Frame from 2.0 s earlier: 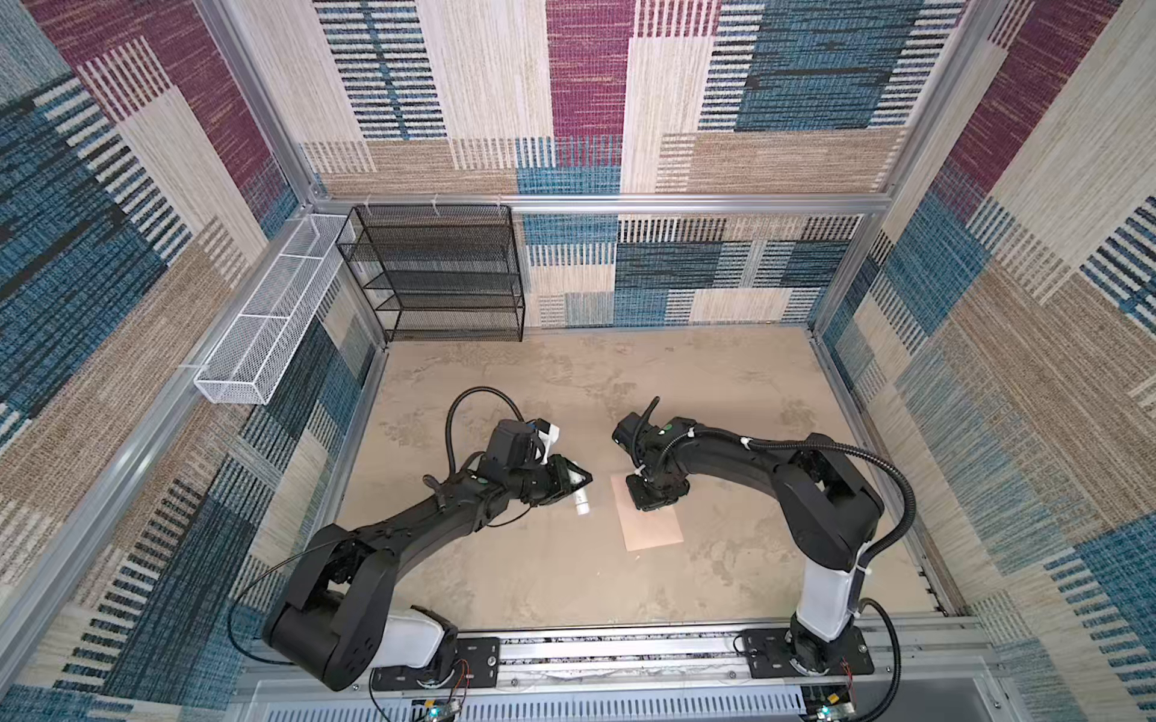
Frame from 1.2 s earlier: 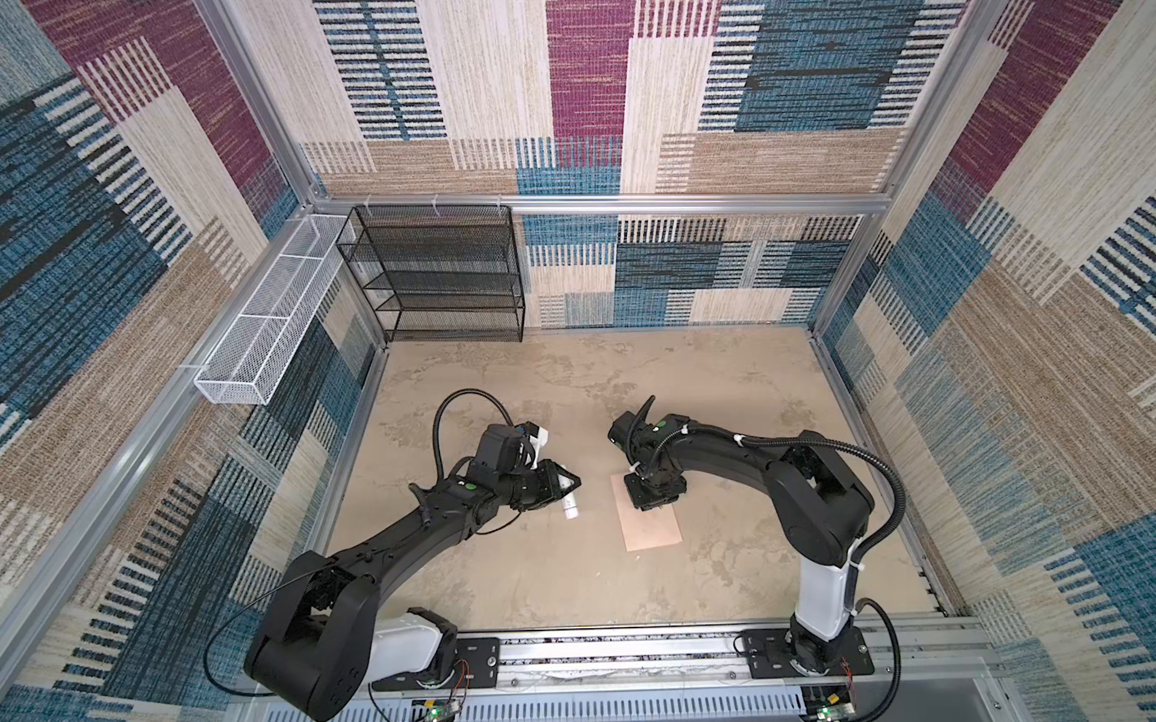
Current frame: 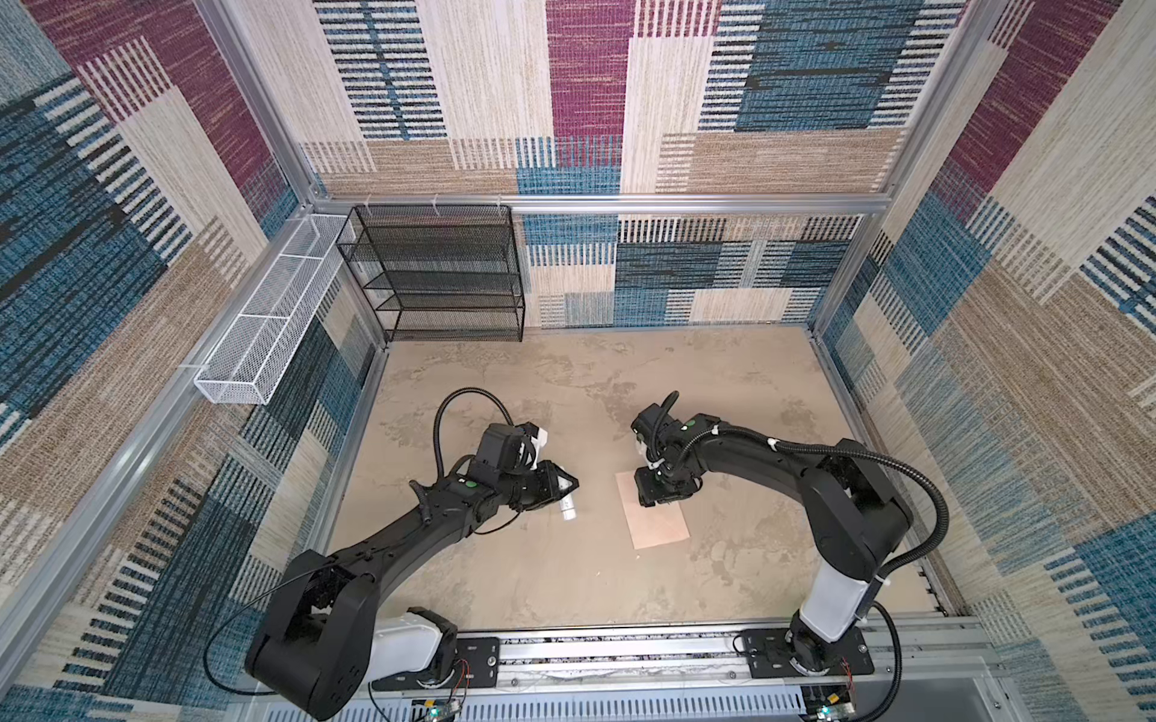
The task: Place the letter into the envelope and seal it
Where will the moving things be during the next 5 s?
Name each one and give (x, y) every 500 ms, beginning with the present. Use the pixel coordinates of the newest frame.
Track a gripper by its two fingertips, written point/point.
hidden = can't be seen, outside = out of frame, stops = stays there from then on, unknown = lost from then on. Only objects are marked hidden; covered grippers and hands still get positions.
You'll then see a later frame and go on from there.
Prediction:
robot's right gripper: (642, 503)/(664, 498) (659, 501)/(666, 500) (668, 505)/(674, 504) (662, 506)/(675, 504) (658, 495)/(674, 492) (660, 478)/(661, 478) (661, 502)/(662, 501) (663, 507)/(663, 506) (659, 508)/(664, 507) (654, 504)/(662, 502) (652, 483)/(663, 480)

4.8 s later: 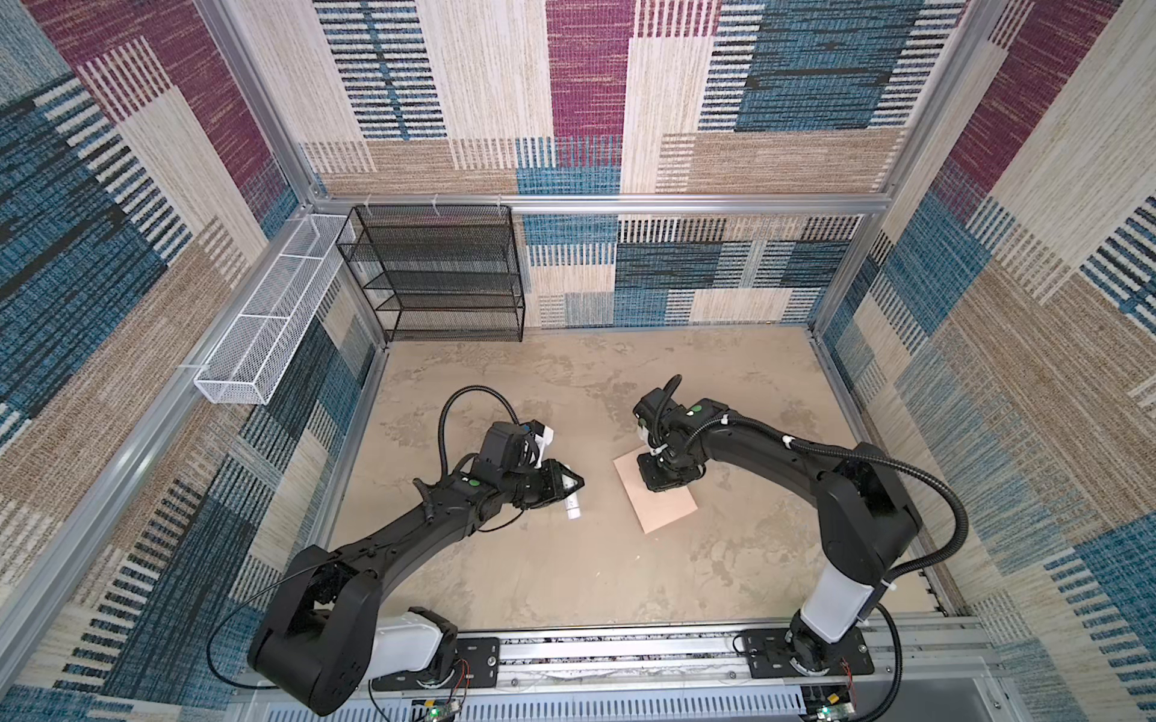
pink envelope: (654, 489) (652, 491) (646, 504) (645, 510) (645, 501) (639, 504) (634, 510) stops
white glue stick: (571, 498) (571, 496) (571, 496) (571, 496) (571, 498) (578, 498) (596, 501) (605, 501) (605, 469) (605, 437) (601, 434)
robot's left gripper: (575, 487)/(583, 483) (575, 486)/(583, 482) (575, 486)/(584, 482) (576, 486)/(585, 482) (576, 487)/(585, 484) (578, 488)/(586, 484) (605, 493)/(614, 490) (611, 500)/(619, 496) (618, 479)/(626, 476) (613, 427)/(622, 427) (609, 418)/(617, 423)
robot's right gripper: (650, 487)/(660, 485) (652, 491)/(657, 490) (649, 501)/(649, 501) (650, 508)/(652, 507) (645, 498)/(654, 495) (639, 501)/(642, 501) (634, 505)/(636, 504) (629, 505)/(640, 502) (634, 470)/(646, 467) (654, 447)/(671, 434) (633, 480)/(640, 452)

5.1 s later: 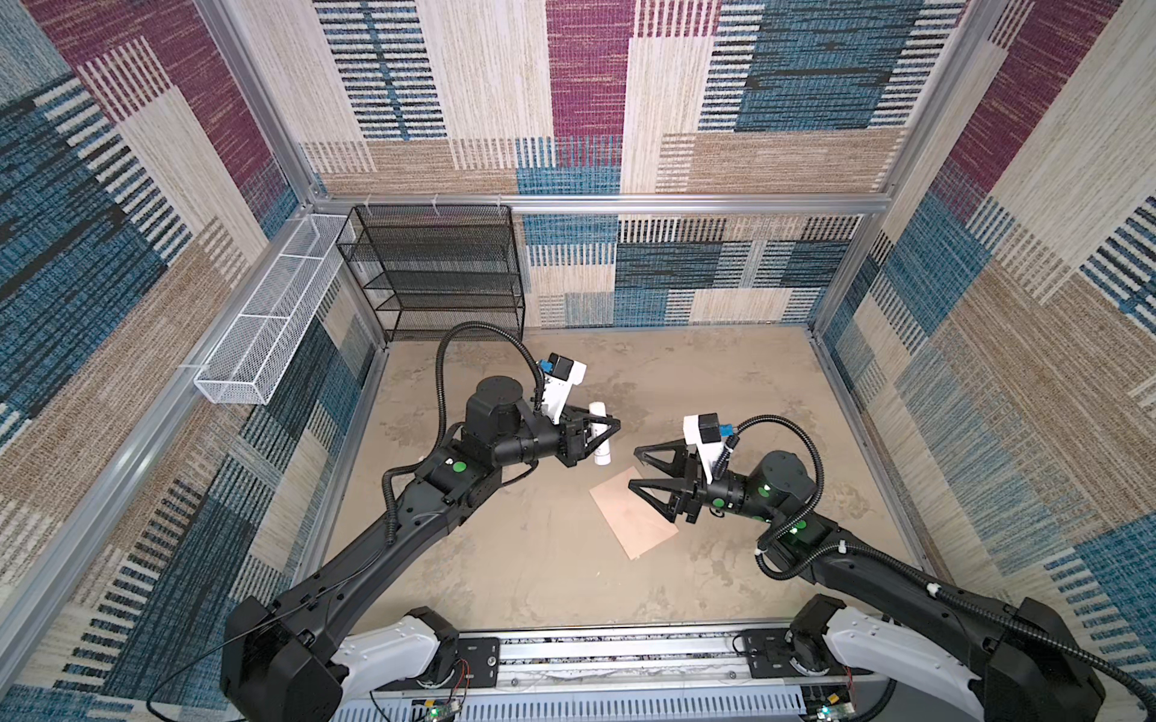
robot's right gripper: (630, 482)/(636, 453) (612, 470)/(614, 445) (607, 460)/(607, 447) (609, 458)/(609, 450) (610, 459)/(610, 450) (610, 463)/(610, 451) (615, 481)/(616, 461) (617, 473)/(617, 462) (611, 464)/(614, 456) (592, 451)/(601, 444) (576, 459)/(597, 445)

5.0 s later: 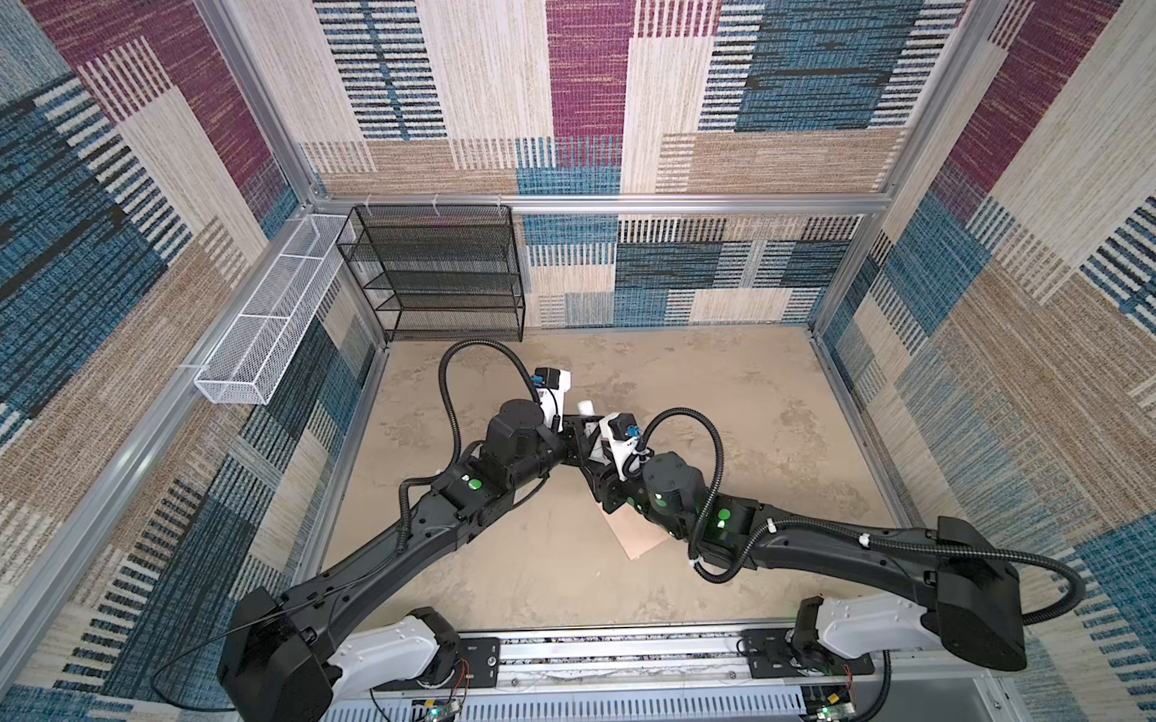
robot's left gripper: (593, 420)/(604, 421) (590, 411)/(600, 414) (612, 424)/(617, 430) (619, 430)/(623, 437) (623, 432)/(626, 438) (623, 430)/(627, 436) (618, 415)/(625, 418) (612, 407)/(621, 409) (604, 409)/(614, 411) (611, 413)/(617, 418) (619, 428)/(622, 436)
robot's right gripper: (576, 459)/(597, 445) (618, 454)/(638, 433) (620, 480)/(626, 453) (619, 487)/(616, 461) (613, 477)/(612, 462) (614, 470)/(614, 462) (611, 453)/(616, 446) (604, 444)/(613, 437) (595, 456)/(614, 439) (623, 468)/(631, 445) (621, 480)/(615, 460)

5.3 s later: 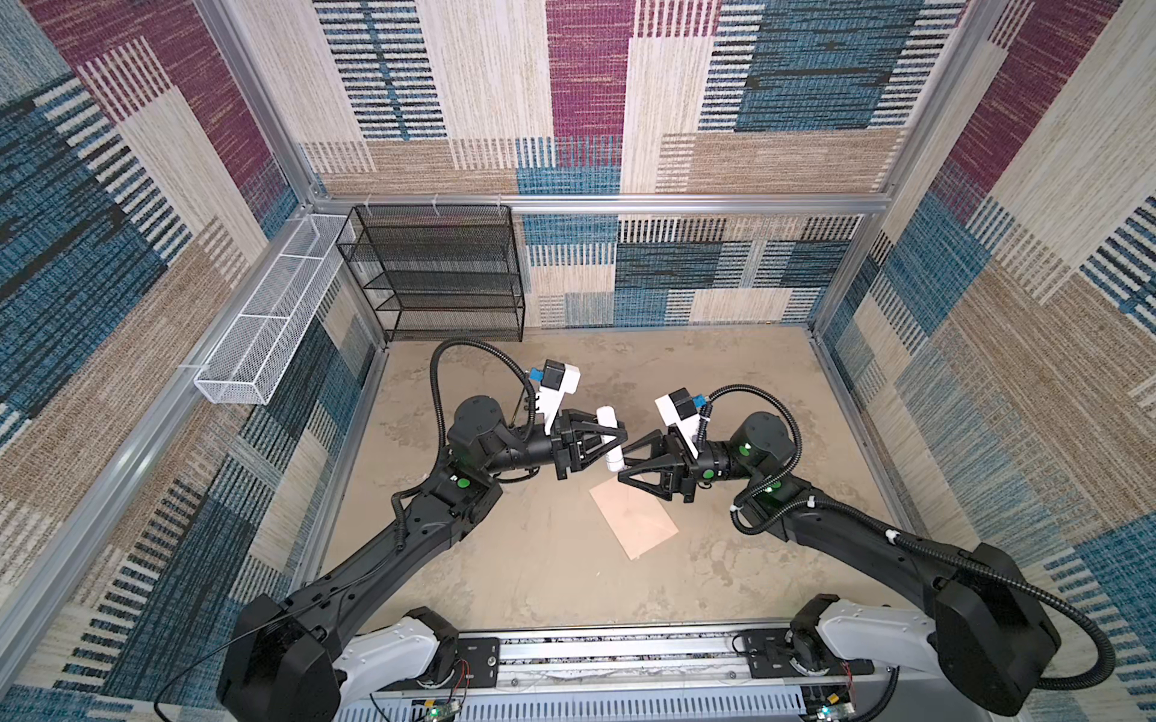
robot's left gripper: (622, 427)/(625, 434) (626, 426)/(629, 434) (623, 411)/(630, 416) (619, 407)/(629, 410) (615, 404)/(625, 407) (620, 409)/(628, 415) (640, 421)/(643, 428) (645, 421)/(647, 429) (647, 422)/(649, 430) (637, 422)/(643, 429) (630, 417)/(638, 422)
robot's right gripper: (619, 476)/(614, 459) (617, 470)/(614, 460) (615, 453)/(618, 445) (608, 447)/(618, 440) (600, 448)/(617, 437) (629, 462)/(642, 440) (627, 475)/(627, 453) (626, 469)/(625, 454) (627, 466)/(626, 456) (629, 462)/(632, 454) (618, 458)/(626, 450)

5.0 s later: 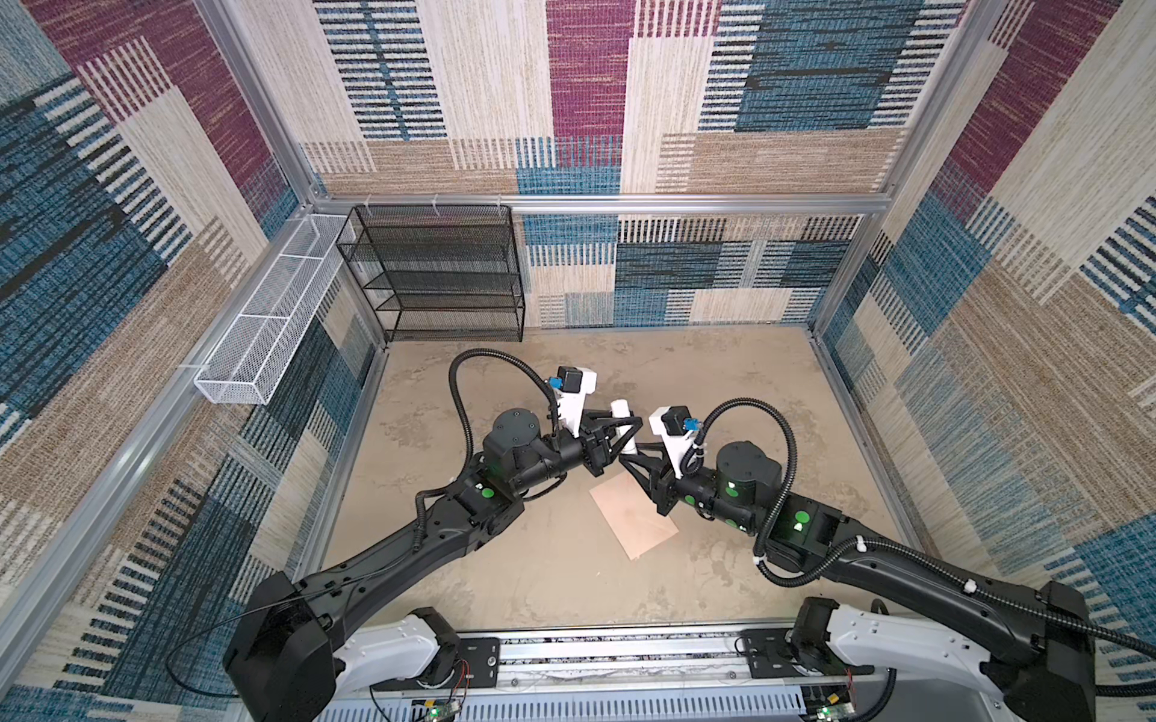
white glue stick: (625, 430) (618, 422) (591, 417) (600, 424) (610, 428) (616, 429) (624, 432) (630, 431) (623, 428) (612, 425) (600, 423)
robot's left gripper: (630, 417)/(638, 422) (622, 409)/(631, 411) (598, 407)/(609, 408) (609, 409)/(616, 412) (626, 416)/(629, 421) (628, 416)/(631, 422) (642, 419)/(644, 425) (645, 418)/(647, 425) (633, 409)/(641, 414) (624, 405)/(633, 409) (608, 406)/(618, 410)

